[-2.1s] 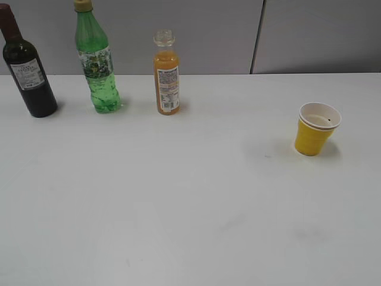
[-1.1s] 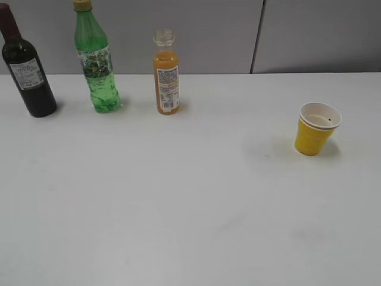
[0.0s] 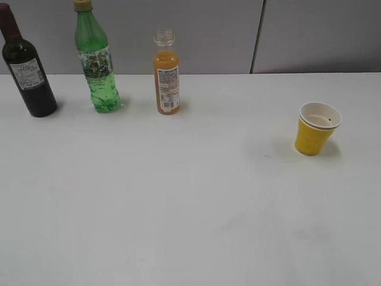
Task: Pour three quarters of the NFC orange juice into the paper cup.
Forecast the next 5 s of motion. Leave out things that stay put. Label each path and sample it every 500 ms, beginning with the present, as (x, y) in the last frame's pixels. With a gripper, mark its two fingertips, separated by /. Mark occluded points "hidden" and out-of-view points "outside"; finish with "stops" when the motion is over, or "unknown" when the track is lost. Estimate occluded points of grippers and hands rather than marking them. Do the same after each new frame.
robot's right gripper: outside (374, 92)/outside (342, 113)/outside (328, 122)/(366, 121) (312, 145)/(349, 143) (305, 150)/(339, 149) (299, 149)/(332, 149) (294, 136)/(325, 137) (289, 136)/(318, 136) (291, 136)/(317, 136) (294, 138)/(314, 137)

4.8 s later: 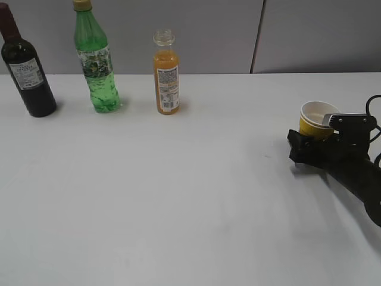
yellow paper cup: (318, 128) (318, 130) (298, 136) (260, 148) (193, 153) (161, 161) (158, 171) (155, 178) stops
robot's right gripper: (292, 136)/(315, 136) (294, 140)/(314, 138) (276, 147)/(294, 140) (235, 173)/(243, 156) (164, 171)/(168, 148) (140, 193)/(142, 171) (143, 205)/(144, 183) (145, 212)/(147, 180) (173, 209)/(171, 178) (199, 187)/(197, 158) (220, 109)/(231, 87)

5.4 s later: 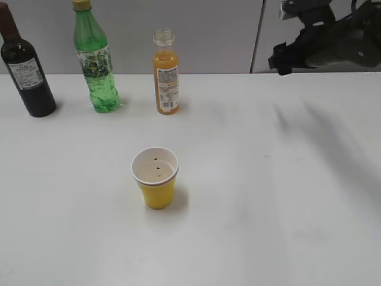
robot's right gripper: (281, 57)/(310, 49) (326, 15)/(360, 11) (341, 45)/(376, 41) outside outside outside outside stops

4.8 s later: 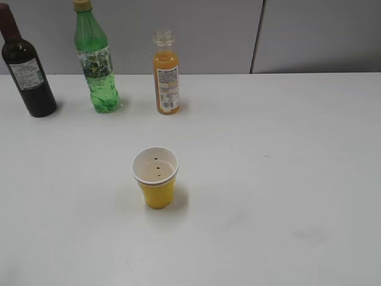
robot's left gripper: outside outside outside outside/(16, 56) (11, 70)/(45, 74) (51, 69)/(81, 76) (96, 76)/(122, 84) (124, 75)/(151, 83) (136, 65)/(162, 73) (143, 66)/(168, 73) (150, 70)/(174, 77)

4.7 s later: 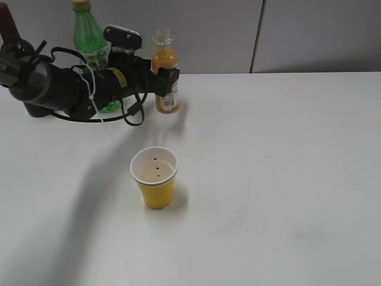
orange juice bottle: (166, 73) (165, 73) (165, 72) (161, 72) (154, 71) (146, 70) (109, 72) (71, 94) (59, 108) (63, 115) (68, 120)
robot's left gripper: (146, 67)/(171, 73) (151, 68)/(175, 74) (152, 72)/(174, 77) (154, 73)/(172, 77) (151, 72)/(170, 76) (135, 70)/(155, 75) (95, 70)/(119, 76) (51, 96)/(79, 100) (27, 110)/(57, 113) (38, 117)/(70, 125) (45, 121)/(75, 134)

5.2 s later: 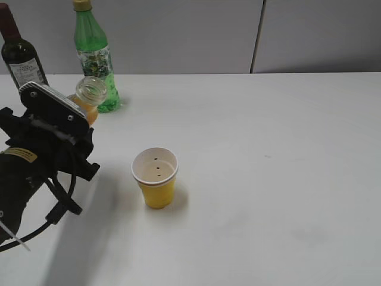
orange juice bottle: (70, 122) (76, 121) (80, 121) (82, 121) (84, 120) (83, 118) (82, 115) (81, 114) (83, 113) (84, 113) (89, 113)
robot's left gripper: (51, 119)/(78, 135) (61, 109)/(83, 131) (66, 107)/(83, 132) (67, 106)/(80, 133) (70, 106)/(79, 133) (70, 104)/(78, 131) (68, 99)/(75, 126) (69, 98)/(75, 125) (70, 96)/(76, 124) (69, 99)/(84, 125) (78, 105)/(105, 122)

